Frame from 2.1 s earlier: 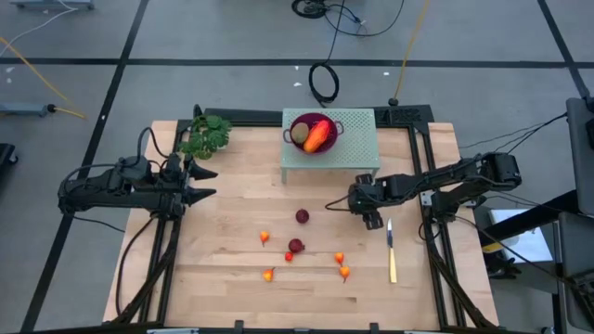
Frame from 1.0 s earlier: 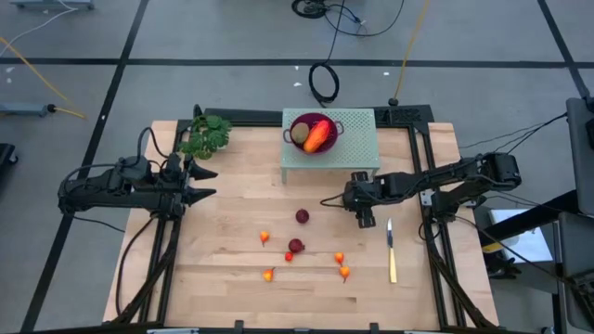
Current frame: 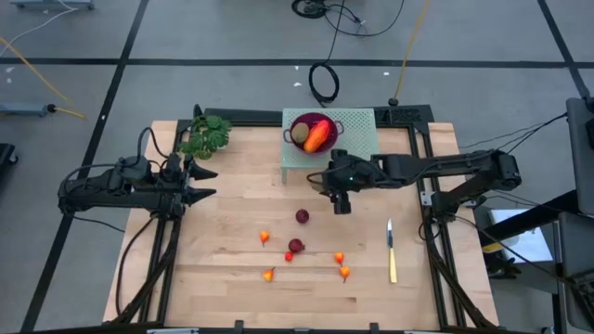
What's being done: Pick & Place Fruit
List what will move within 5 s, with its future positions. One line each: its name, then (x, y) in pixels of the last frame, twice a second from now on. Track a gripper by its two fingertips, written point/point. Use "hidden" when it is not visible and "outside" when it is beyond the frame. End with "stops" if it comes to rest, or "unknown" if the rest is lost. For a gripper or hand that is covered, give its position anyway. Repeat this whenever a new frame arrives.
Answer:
brown kiwi: (322, 183) (321, 165) (320, 148) (318, 130) (317, 132) (316, 134) (314, 136) (314, 141) stops
robot's right gripper: (320, 190)/(320, 175) (316, 165)/(317, 149) (324, 140)/(326, 124) (318, 139)/(320, 123) (318, 139)/(319, 123) (317, 143)/(318, 126) (317, 145)/(318, 125) (317, 147)/(319, 127) (323, 147)/(326, 126) (336, 170)/(340, 148) (343, 188)/(347, 167)

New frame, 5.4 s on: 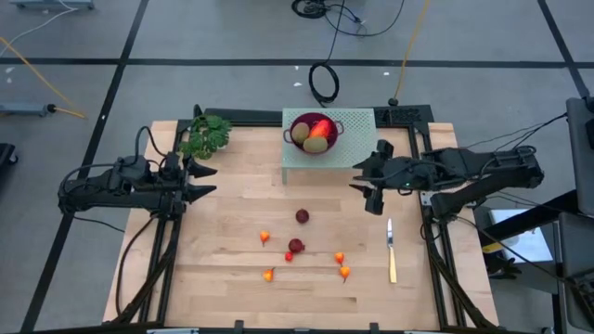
robot's left gripper: (219, 172)/(218, 187) (219, 172)/(218, 187) (219, 172)/(217, 186) (225, 172)/(222, 183) (249, 185)/(248, 196) (271, 195)/(275, 207) (289, 205)/(300, 215) (295, 207)/(309, 213) (295, 212)/(311, 214) (302, 208)/(317, 211) (301, 204)/(322, 208)
robot's right gripper: (352, 183)/(356, 167) (362, 185)/(362, 180) (368, 192)/(368, 191) (380, 193)/(380, 192) (394, 189)/(394, 189) (393, 193)/(393, 193) (394, 199)/(394, 199) stops

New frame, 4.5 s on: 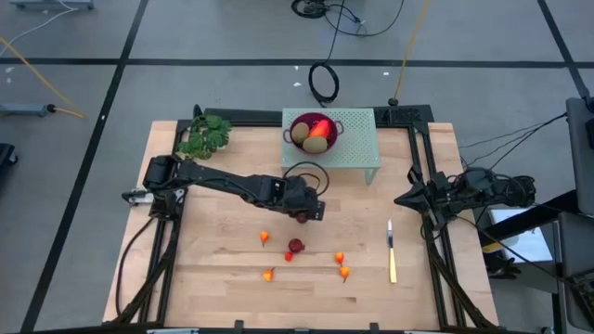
robot's left gripper: (302, 208)/(317, 211) (301, 204)/(322, 208) (308, 203)/(324, 207) (295, 210)/(311, 210) (294, 220)/(310, 220) (295, 216)/(311, 216) (294, 215)/(310, 215) (294, 215)/(310, 215) (294, 219)/(309, 220) stops

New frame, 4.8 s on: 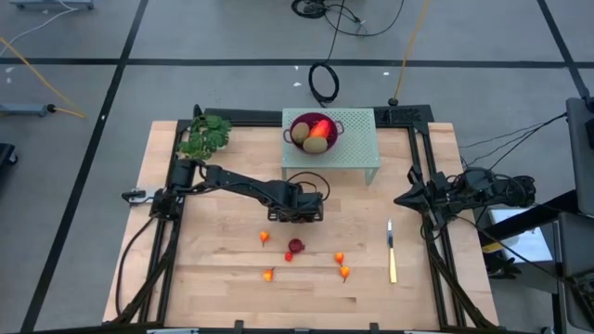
dark purple round fruit: (302, 216) (302, 214) (302, 181) (302, 147) (302, 113) (308, 113) (316, 115) (314, 118) stops
robot's left gripper: (296, 218)/(309, 219) (298, 217)/(309, 217) (305, 195)/(315, 196) (310, 144)/(318, 145) (303, 114)/(311, 116) (308, 112)/(316, 116) (315, 115)/(322, 122) (310, 118)/(318, 124) stops

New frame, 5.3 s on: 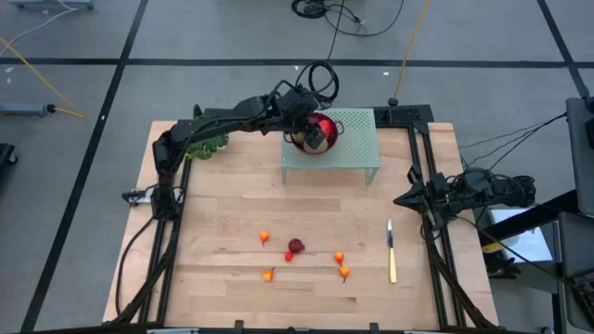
robot's left gripper: (308, 116)/(320, 128) (306, 103)/(321, 117) (303, 122)/(312, 136) (302, 168)/(307, 180) (311, 198)/(315, 210) (305, 217)/(311, 233) (301, 231)/(304, 258) (300, 233)/(301, 257) (300, 230)/(299, 253) stops

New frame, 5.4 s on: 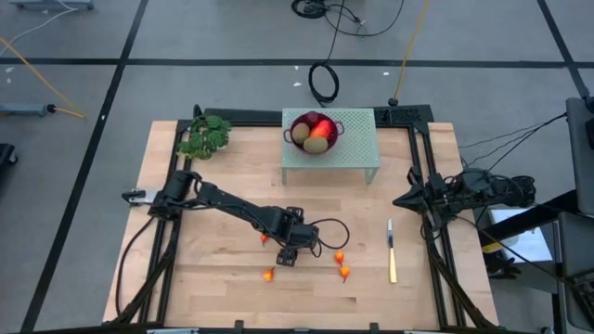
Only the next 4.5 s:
robot's left gripper: (300, 230)/(296, 250) (299, 233)/(297, 247) (300, 230)/(297, 246) (305, 230)/(302, 246) (304, 230)/(301, 246) (304, 232)/(301, 244) (311, 209)/(310, 222) (317, 162)/(320, 177) (309, 122)/(314, 136) (308, 106)/(314, 118)

